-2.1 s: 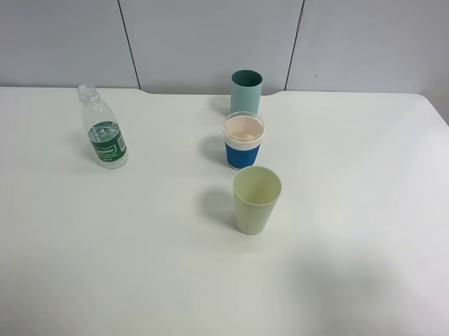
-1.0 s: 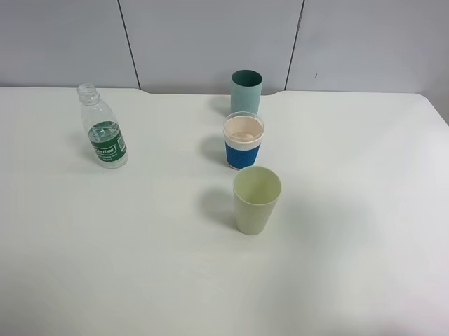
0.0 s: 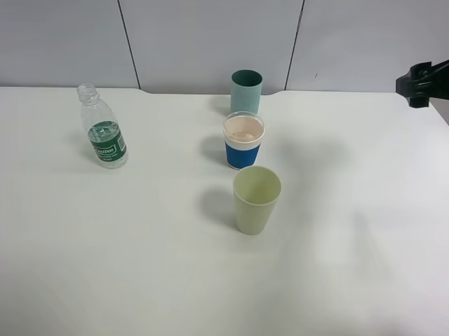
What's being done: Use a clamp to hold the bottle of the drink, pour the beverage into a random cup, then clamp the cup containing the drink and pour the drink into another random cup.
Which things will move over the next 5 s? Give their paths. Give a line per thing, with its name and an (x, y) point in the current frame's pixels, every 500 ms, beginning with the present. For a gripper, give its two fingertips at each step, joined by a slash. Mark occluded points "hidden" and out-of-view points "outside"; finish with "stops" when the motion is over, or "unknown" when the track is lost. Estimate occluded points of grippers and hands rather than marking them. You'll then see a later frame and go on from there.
black robot gripper: (396, 89)/(397, 82) (354, 108)/(354, 102) (317, 127)/(326, 114) (298, 133)/(329, 104) (286, 141)/(310, 110) (271, 149)/(287, 115) (257, 156)/(265, 121) (245, 165)/(253, 129) (240, 163)/(250, 128) (231, 164)/(241, 125) (230, 158)/(239, 127)

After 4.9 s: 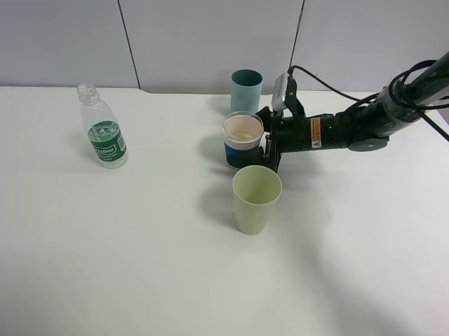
clear cup with blue sleeve: (243, 140) (242, 141) (244, 143) (249, 121) (252, 106) (251, 106) (253, 99) (244, 94) (242, 97) stops
black robot gripper: (230, 160)/(239, 126) (229, 152)/(237, 130) (233, 156)/(238, 132) (238, 140)/(242, 105) (242, 130)/(243, 90) (242, 134)/(239, 87) (244, 129)/(235, 79) (236, 126)/(221, 73) (235, 126)/(218, 75) stops

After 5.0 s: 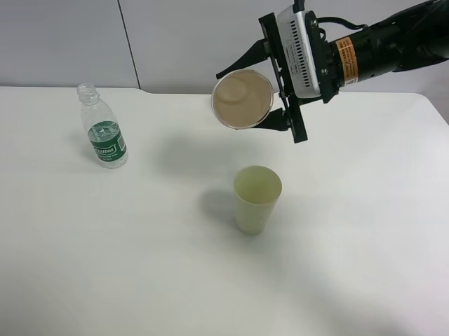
black robot gripper: (234, 126)/(216, 76) (238, 131)/(218, 81) (241, 130)/(219, 80) (243, 128)/(220, 78) (243, 126)/(221, 78) (243, 124)/(221, 80) (244, 122)/(222, 80) (244, 119)/(222, 81) (243, 116)/(221, 81) (237, 118)/(215, 85) (234, 112)/(216, 80)

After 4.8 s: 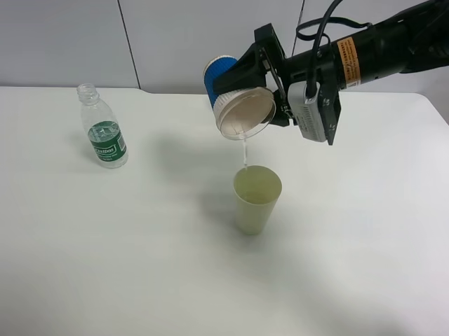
clear cup with blue sleeve: (239, 97) (239, 79) (240, 61) (238, 49) (230, 65) (222, 94) (218, 114) (214, 134) stops
black robot gripper: (236, 117)/(213, 87) (231, 101)/(221, 66) (226, 85)/(228, 44) (218, 67)/(232, 33) (208, 75)/(228, 51) (203, 103)/(221, 81) (201, 123)/(216, 102) (199, 143)/(212, 122) (198, 148)/(211, 125) (194, 117)/(212, 90) (197, 79)/(216, 52)

